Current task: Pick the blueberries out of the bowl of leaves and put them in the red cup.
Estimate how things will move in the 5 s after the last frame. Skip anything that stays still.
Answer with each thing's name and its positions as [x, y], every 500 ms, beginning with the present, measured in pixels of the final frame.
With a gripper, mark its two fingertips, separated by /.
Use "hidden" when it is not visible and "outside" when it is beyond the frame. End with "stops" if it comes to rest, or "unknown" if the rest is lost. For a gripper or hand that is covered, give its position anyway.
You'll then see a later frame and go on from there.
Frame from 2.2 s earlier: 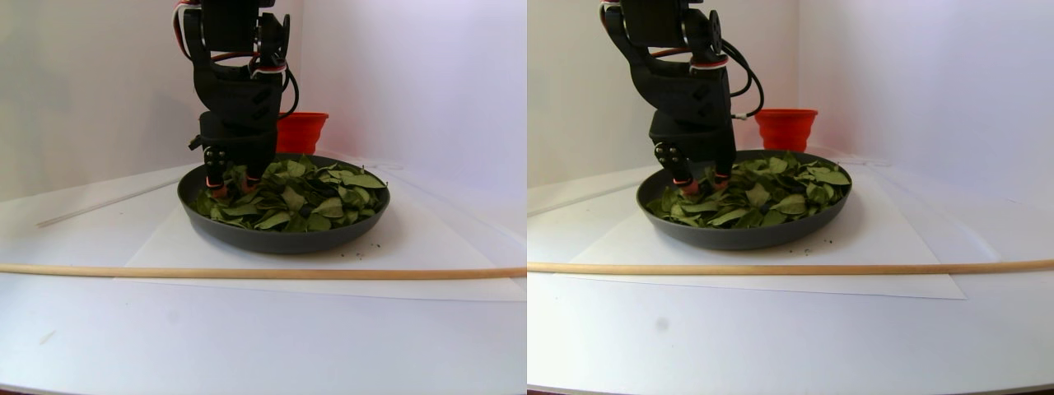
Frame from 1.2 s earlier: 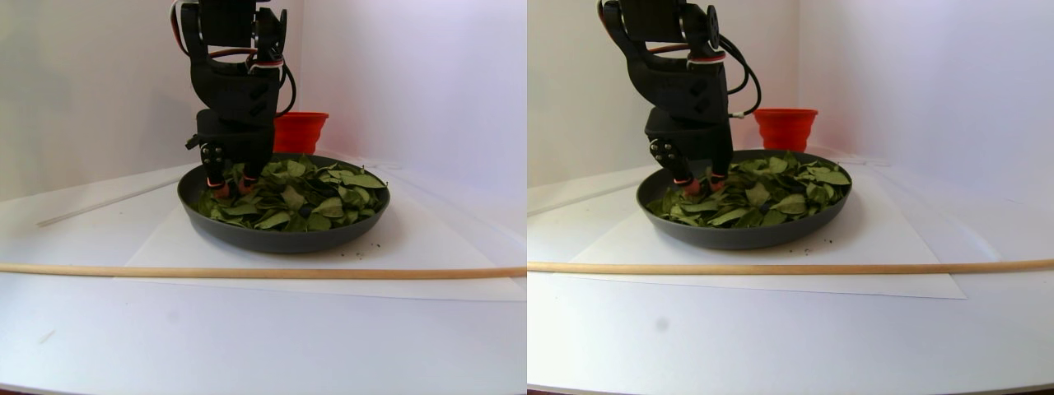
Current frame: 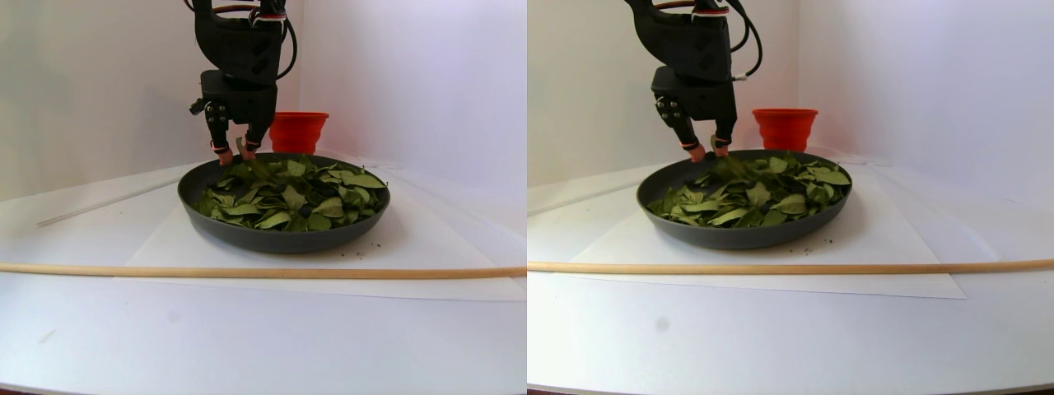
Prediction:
blueberry: [239, 160] [250, 150] [260, 133] [270, 117] [280, 100] [288, 93] [294, 103] [295, 109] hidden hidden hidden
black gripper with pink fingertips: [227, 163]/[249, 158] [240, 153]/[260, 148] [251, 137]/[270, 131] [262, 120]/[279, 114] [272, 103]/[289, 97] [279, 96]/[297, 91] [285, 105]/[302, 101] stops

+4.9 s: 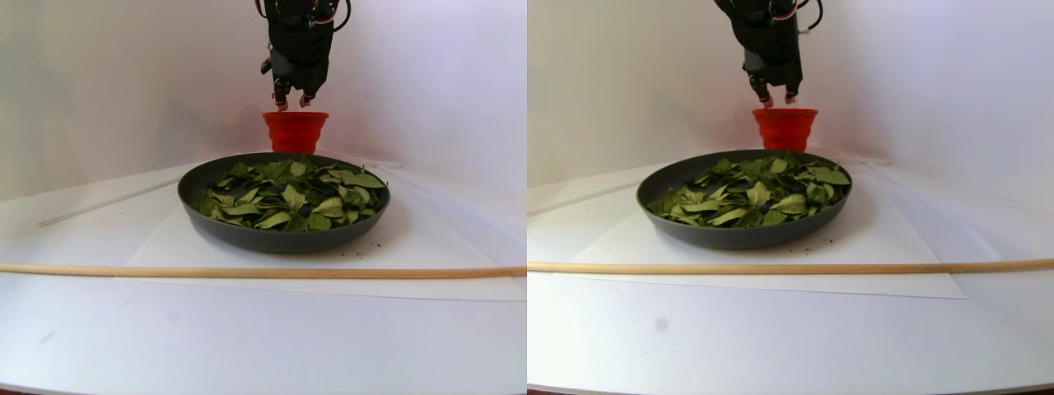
black gripper with pink fingertips: [280, 109]/[305, 105] [280, 100]/[305, 97] [280, 100]/[305, 97] [285, 100]/[310, 95] [288, 104]/[313, 97] [291, 108]/[317, 102] [297, 113]/[324, 107] [301, 117]/[330, 111] [305, 124]/[336, 118] [310, 133]/[343, 127] [315, 144]/[348, 137]

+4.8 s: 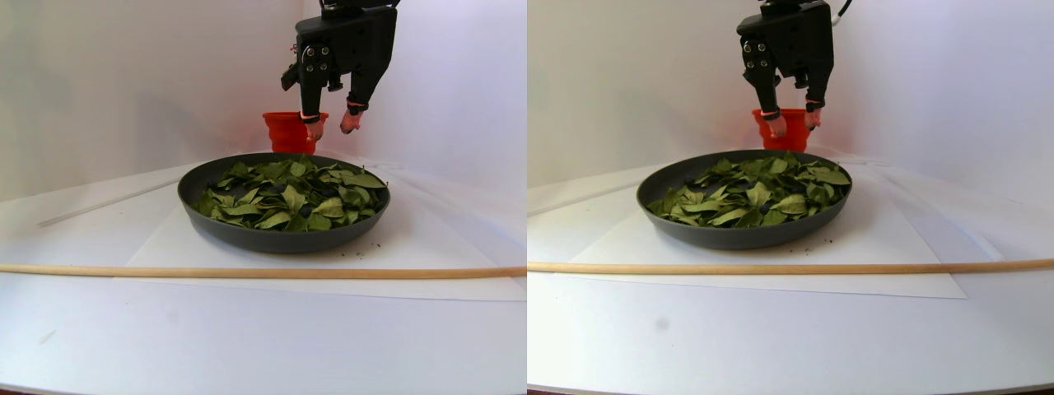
black gripper with pink fingertips: [313, 138]/[346, 132] [318, 153]/[351, 145] [316, 168]/[352, 161] [315, 189]/[354, 183] [313, 191]/[349, 184] [310, 193]/[346, 186] [312, 193]/[346, 188] stops

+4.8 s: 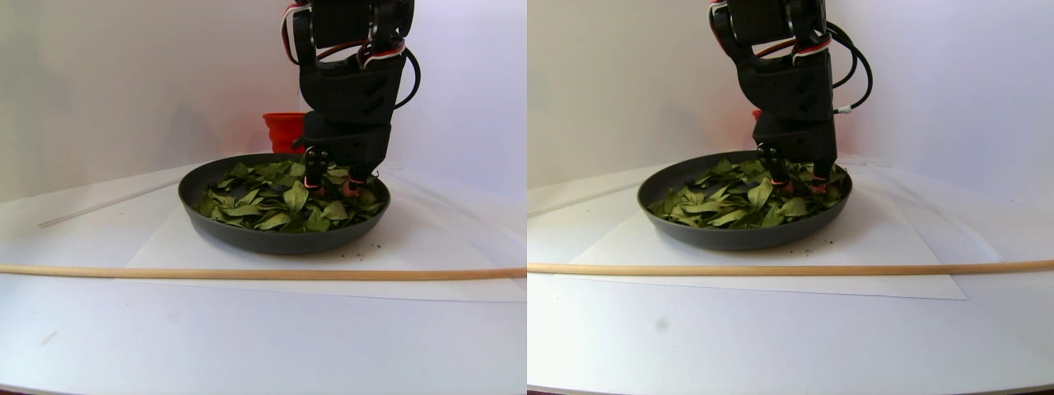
blueberry: hidden hidden hidden hidden hidden [326, 186] [326, 180] [326, 171] [325, 163] [322, 156] [319, 148]
green leaf: hidden hidden hidden hidden hidden hidden hidden [346, 179] [344, 171] [341, 164] [338, 156]
black gripper with pink fingertips: [318, 197]/[351, 194] [318, 199]/[351, 196] [319, 199]/[349, 196] [319, 198]/[348, 195] [317, 194]/[344, 189] [314, 189]/[339, 183] [313, 182]/[338, 176] [313, 173]/[337, 167] [312, 165]/[335, 159] [310, 157]/[333, 152] [308, 150]/[331, 145]

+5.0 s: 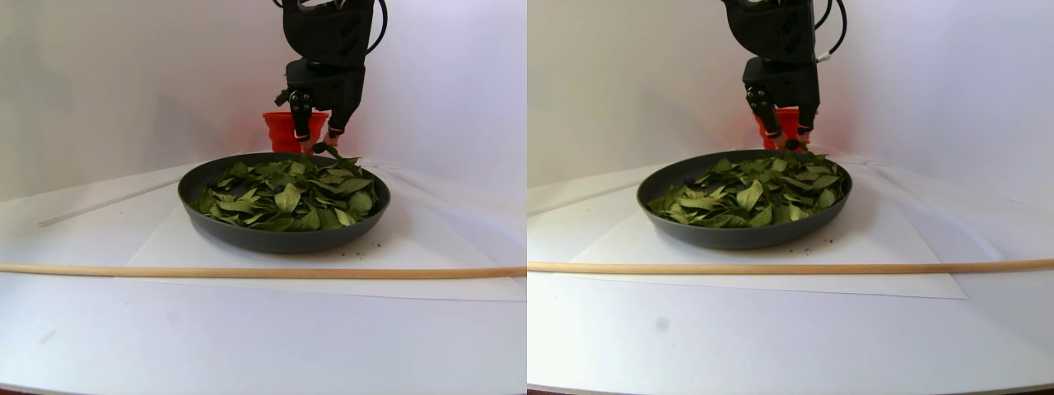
blueberry: [319, 148] [315, 133] [311, 118] [306, 101] [303, 89] [302, 97] [302, 100] [301, 104] hidden hidden hidden
green leaf: [338, 156] [334, 141] [330, 126] [326, 110] [321, 97] [318, 104] [317, 106] stops
black gripper with pink fingertips: [308, 150]/[331, 145] [305, 135]/[326, 130] [302, 119]/[321, 114] [298, 103]/[316, 98] [293, 91]/[311, 86] [292, 98]/[311, 93] [292, 101]/[311, 96] [291, 103]/[310, 98] [289, 107]/[311, 102] stops

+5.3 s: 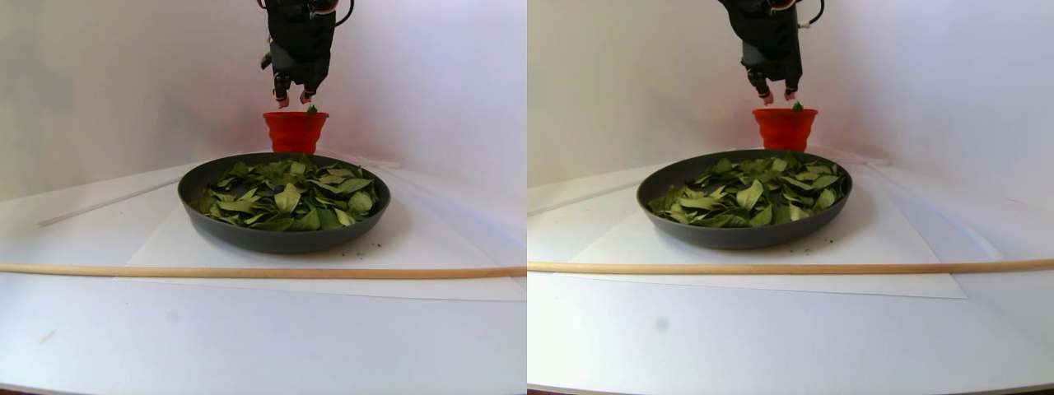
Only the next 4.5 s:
black gripper with pink fingertips: [282, 107]/[305, 102] [278, 96]/[301, 93] [268, 97]/[291, 94] [256, 103]/[279, 99] [247, 109]/[271, 106] [234, 116]/[259, 114] [220, 124]/[246, 122] [208, 133]/[235, 131] [205, 150]/[231, 147] [201, 167]/[227, 162]

